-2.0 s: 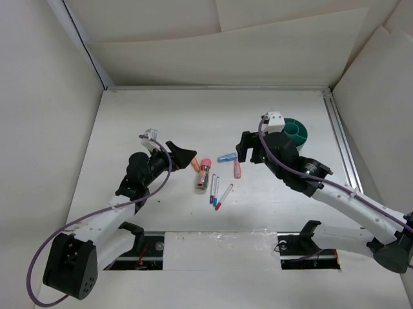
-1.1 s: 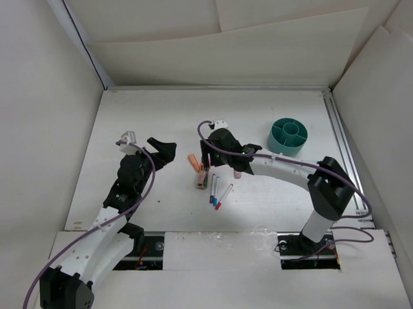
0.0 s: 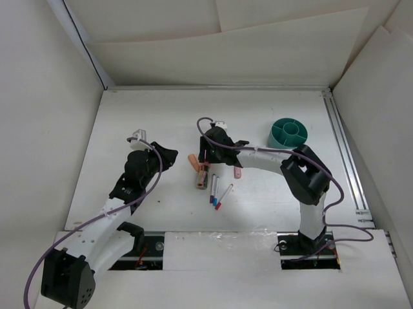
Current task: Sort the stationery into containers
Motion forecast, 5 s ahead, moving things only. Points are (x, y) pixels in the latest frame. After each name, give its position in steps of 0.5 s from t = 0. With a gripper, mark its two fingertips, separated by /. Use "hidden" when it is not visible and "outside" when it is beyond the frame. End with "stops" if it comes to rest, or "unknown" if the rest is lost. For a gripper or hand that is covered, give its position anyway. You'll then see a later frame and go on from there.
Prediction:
clear tube with pink cap: (203, 174) (202, 174) (201, 174) (203, 174) (205, 175) (204, 165) (212, 160) (271, 118) (303, 114) (295, 121) (292, 124)
robot's left gripper: (172, 153)/(176, 151) (167, 154)/(181, 148) (169, 154)/(180, 149) (169, 156)/(181, 151) (169, 155)/(181, 150) (170, 154)/(181, 149) (170, 156)/(181, 150) (176, 161)/(183, 157) (182, 163)/(189, 160) stops
robot's right gripper: (199, 158)/(212, 158) (197, 161)/(209, 161) (196, 160)/(210, 162) (200, 161)/(209, 162) (203, 162)/(212, 163) (205, 150)/(213, 151) (212, 147)/(220, 148) (283, 103)/(292, 108) (317, 100)/(326, 106) (302, 107)/(311, 112) (298, 108)/(308, 113)

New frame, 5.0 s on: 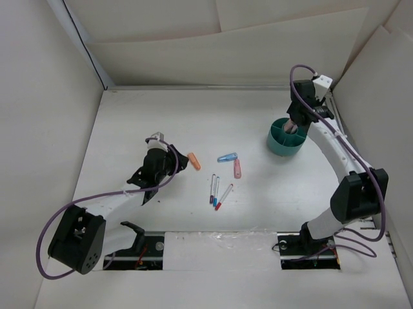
orange highlighter: (194, 162) (194, 162) (194, 162) (194, 162) (194, 162) (195, 162) (195, 163) (212, 150) (256, 115) (274, 108) (282, 109)
robot's left gripper: (179, 161)/(187, 158) (178, 162)/(186, 159) (175, 158)/(181, 155) (160, 154)/(166, 151) (160, 154)/(166, 150) (160, 154)/(166, 151) (160, 154)/(166, 150) (161, 154)/(168, 150) (175, 155)/(181, 152) (182, 155)/(188, 153) (183, 155)/(189, 152)
robot's right gripper: (298, 109)/(308, 113) (294, 104)/(308, 111) (224, 132)/(224, 132) (186, 160)/(193, 158) (184, 152)/(193, 149) (187, 154)/(195, 151) (188, 154)/(194, 152) (192, 150)/(197, 148) (245, 102)/(249, 103) (299, 94)/(303, 97) (285, 97)/(290, 99)

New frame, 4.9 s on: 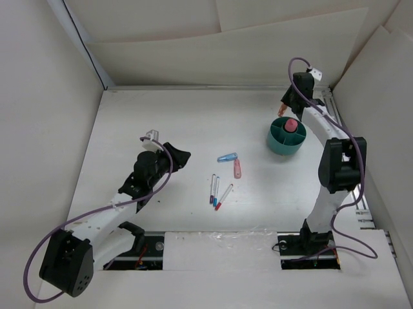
orange highlighter: (283, 108) (281, 114) (280, 120) (278, 123) hidden hidden hidden hidden hidden hidden hidden
pink highlighter: (237, 169) (237, 169) (237, 169) (237, 169) (237, 169) (237, 169) (237, 169) (237, 169) (238, 169) (239, 169) (242, 157)
robot's right gripper: (287, 97)/(291, 100) (286, 100)/(290, 102) (286, 106)/(291, 108) (284, 109)/(288, 111) (284, 107)/(291, 109) (260, 111)/(260, 111) (233, 150)/(243, 150) (234, 163)/(243, 162) (234, 162)/(241, 162) (236, 162)/(239, 162) (236, 154)/(240, 154)

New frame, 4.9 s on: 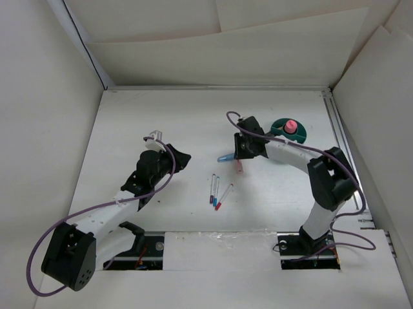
pink highlighter: (239, 165) (257, 120) (277, 110) (283, 114) (284, 119) (283, 121) hidden hidden hidden hidden hidden
robot's right gripper: (236, 157)/(240, 157) (256, 111)/(260, 112) (284, 97)/(287, 99) (286, 107)/(290, 108) (288, 109)/(291, 111) (286, 110)/(290, 112) (287, 107)/(293, 110) (273, 103)/(273, 103) (237, 156)/(237, 156) (235, 164)/(235, 164) (233, 152)/(233, 152)

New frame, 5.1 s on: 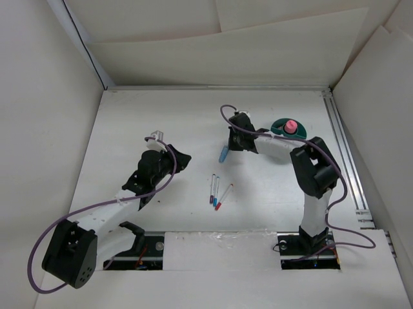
blue highlighter: (224, 154) (224, 154) (224, 154) (223, 153) (223, 153) (223, 153) (226, 150) (247, 126) (280, 110) (283, 111) (280, 117)
robot's left gripper: (186, 157)/(190, 156) (185, 157)/(190, 156) (185, 157)/(190, 155) (185, 157)/(190, 155) (185, 157)/(190, 155) (185, 157)/(190, 155) (185, 157)/(190, 155) (194, 165)/(199, 164) (202, 166)/(208, 165) stops
robot's right gripper: (231, 147)/(231, 147) (224, 141)/(234, 142) (222, 146)/(232, 147) (221, 146)/(228, 147) (220, 146)/(226, 146) (221, 145)/(226, 145) (223, 142)/(227, 143) (251, 112)/(256, 113) (290, 96)/(295, 98) (292, 99)/(297, 101) (289, 105)/(294, 106)

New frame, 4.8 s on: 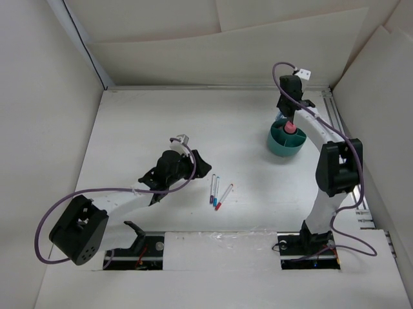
blue highlighter: (280, 115) (280, 119) (280, 123) (282, 124) (283, 123) hidden hidden hidden (284, 123) stops
robot's left gripper: (199, 166)/(211, 166) (200, 165)/(211, 164) (200, 165)/(210, 165) (199, 167)/(206, 167) (212, 169)/(214, 169) (210, 172)/(215, 173) (209, 174)/(214, 174) (207, 175)/(211, 175) (195, 171)/(202, 170) (185, 168)/(193, 167) (181, 167)/(191, 165)
robot's right gripper: (286, 102)/(291, 104) (290, 106)/(295, 108) (286, 111)/(291, 113) (283, 111)/(293, 113) (283, 108)/(283, 108) (262, 128)/(267, 129) (262, 131)/(262, 131) (234, 168)/(243, 167) (227, 188)/(236, 188) (227, 187)/(233, 187) (229, 185)/(230, 185)

